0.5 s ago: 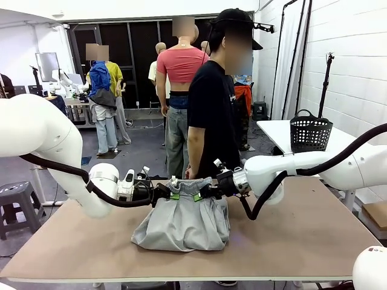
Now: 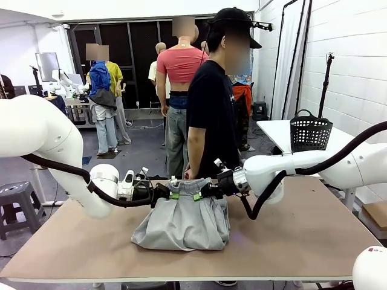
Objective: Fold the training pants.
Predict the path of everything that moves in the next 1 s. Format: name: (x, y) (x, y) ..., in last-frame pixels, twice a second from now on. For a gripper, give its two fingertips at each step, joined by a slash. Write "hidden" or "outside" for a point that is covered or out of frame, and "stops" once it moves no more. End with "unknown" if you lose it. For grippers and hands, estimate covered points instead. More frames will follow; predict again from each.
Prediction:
robot's left gripper: (179, 197)/(178, 200) (174, 192)/(170, 200) (158, 184)/(151, 197)
robot's right gripper: (196, 200)/(194, 199) (208, 198)/(201, 193) (222, 191)/(210, 187)

